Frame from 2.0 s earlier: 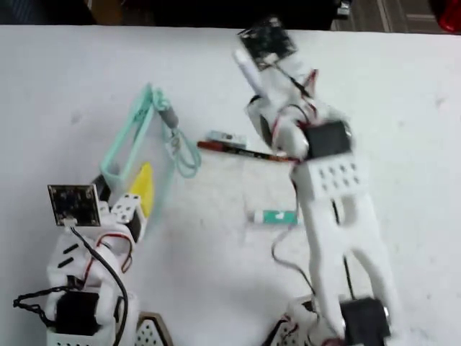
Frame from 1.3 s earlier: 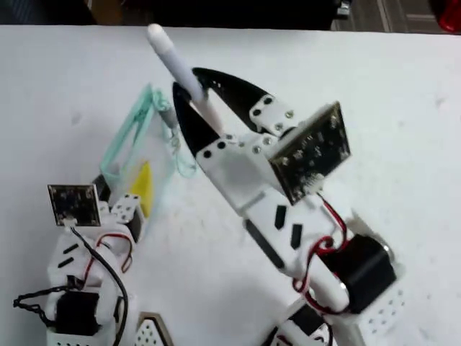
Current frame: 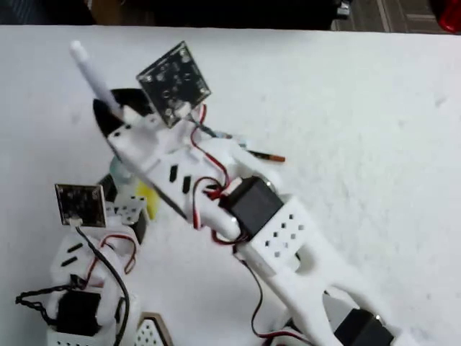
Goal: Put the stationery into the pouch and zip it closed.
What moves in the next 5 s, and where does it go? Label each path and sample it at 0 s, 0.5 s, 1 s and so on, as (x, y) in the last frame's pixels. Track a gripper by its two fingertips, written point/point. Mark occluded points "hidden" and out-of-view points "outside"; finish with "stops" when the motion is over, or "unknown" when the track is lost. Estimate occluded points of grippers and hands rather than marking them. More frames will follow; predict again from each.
red and black pen: (241, 151) (241, 151) (241, 151) (241, 151) (241, 151) (241, 151) (242, 150) (247, 163) (251, 134) (259, 86) (206, 52)
right gripper: (95, 99)/(109, 90) (124, 112)/(156, 88) (178, 97)/(219, 78) (225, 109)/(262, 96) (239, 147)/(263, 129) (240, 160)/(257, 140) (241, 159)/(251, 144) (245, 168)/(251, 159) (248, 139)/(254, 132) (256, 95)/(266, 90) (197, 58)/(211, 50)

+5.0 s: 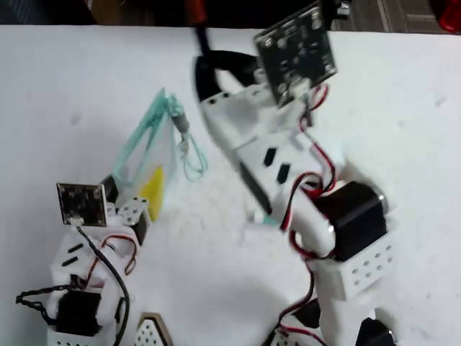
red and black pen: (206, 52) (131, 65) (102, 115) (124, 133) (138, 152) hidden hidden hidden hidden hidden hidden
right gripper: (197, 58)/(211, 50) (124, 72)/(138, 64) (97, 122)/(108, 113) (115, 136)/(130, 124) (140, 140)/(165, 127) (217, 110)/(247, 99) (242, 113)/(270, 105) (237, 126)/(261, 118) stops

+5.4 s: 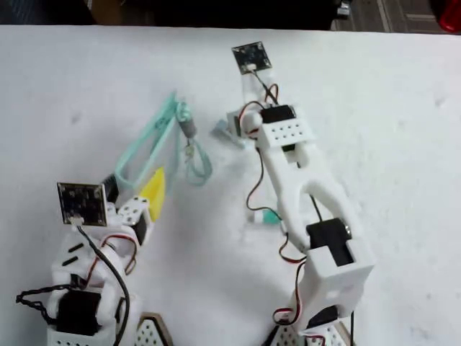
light blue eraser: (230, 134) hidden hidden hidden hidden hidden hidden (256, 99) (249, 96) (240, 94) (196, 104)
right gripper: (237, 128)/(260, 120) (228, 132)/(251, 122) (220, 135)/(241, 124) (223, 137)/(237, 127) (229, 114)/(242, 106) (235, 85)/(249, 79) (238, 82)/(255, 74) (239, 96)/(261, 86) (232, 94)/(256, 84) (222, 87)/(247, 80) (179, 98)/(202, 89)

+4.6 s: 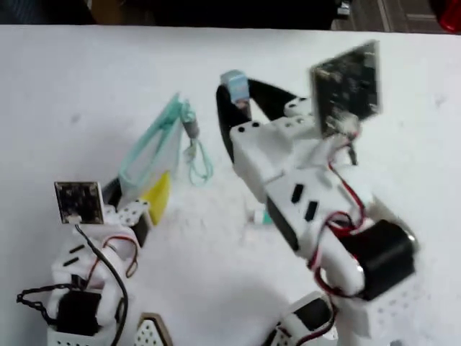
light blue eraser: (238, 93) (185, 106) (133, 120) (136, 109) (151, 125) hidden hidden hidden hidden hidden hidden
right gripper: (220, 86)/(246, 79) (168, 101)/(191, 92) (116, 117)/(137, 105) (120, 106)/(139, 96) (135, 121)/(154, 110) (131, 119)/(146, 109) (120, 110)/(132, 102) (110, 101)/(119, 95) (129, 113)/(137, 108) (161, 116)/(169, 113) (199, 128)/(206, 120)

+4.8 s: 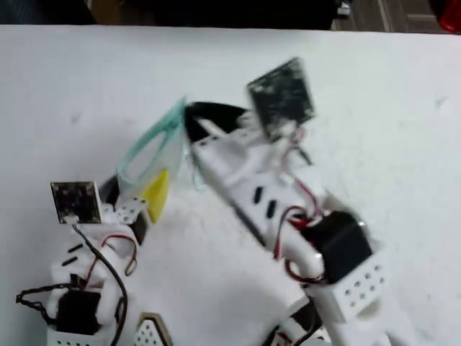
green and white glue stick: hidden hidden hidden hidden hidden hidden hidden (194, 86) (137, 110) (121, 130) hidden
right gripper: (185, 107)/(192, 103) (219, 159)/(227, 145) (252, 211)/(261, 186) (267, 230)/(274, 205) (268, 227)/(273, 208) (269, 224)/(273, 208) (256, 180)/(268, 167) (191, 97)/(217, 83) (116, 108)/(141, 94) (100, 129)/(122, 113) (114, 136)/(138, 119)

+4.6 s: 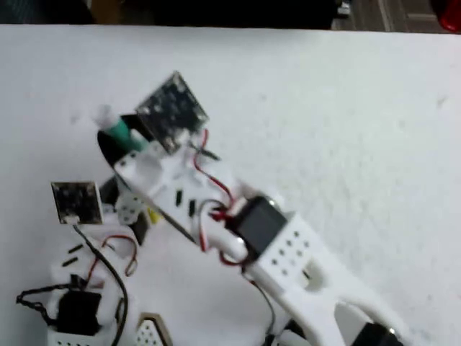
teal mesh zipper pouch: (154, 159) (154, 159) (153, 159) (153, 159) (153, 159) (152, 158) (151, 157) (148, 154) (145, 153) (146, 156) (146, 158)
right gripper: (99, 132)/(121, 116) (117, 137)/(142, 120) (135, 142)/(162, 124) (154, 151)/(180, 134) (174, 165)/(196, 148) (189, 168)/(206, 154) (185, 134)/(196, 126) (151, 100)/(159, 94) (111, 77)/(137, 60) (133, 76)/(181, 62) (148, 97)/(203, 89)

